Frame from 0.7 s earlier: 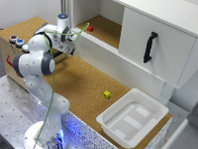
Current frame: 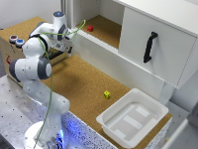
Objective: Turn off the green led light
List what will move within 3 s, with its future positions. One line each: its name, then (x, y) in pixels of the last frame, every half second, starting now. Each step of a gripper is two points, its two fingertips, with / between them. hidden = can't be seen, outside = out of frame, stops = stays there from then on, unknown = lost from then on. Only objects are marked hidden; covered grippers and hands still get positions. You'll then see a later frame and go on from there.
gripper: (69, 47)/(60, 44) (67, 43)/(57, 41) (55, 32)/(44, 34) (41, 30)/(30, 34) (34, 31)/(25, 35) (29, 34)/(25, 35) (27, 36)/(27, 36)

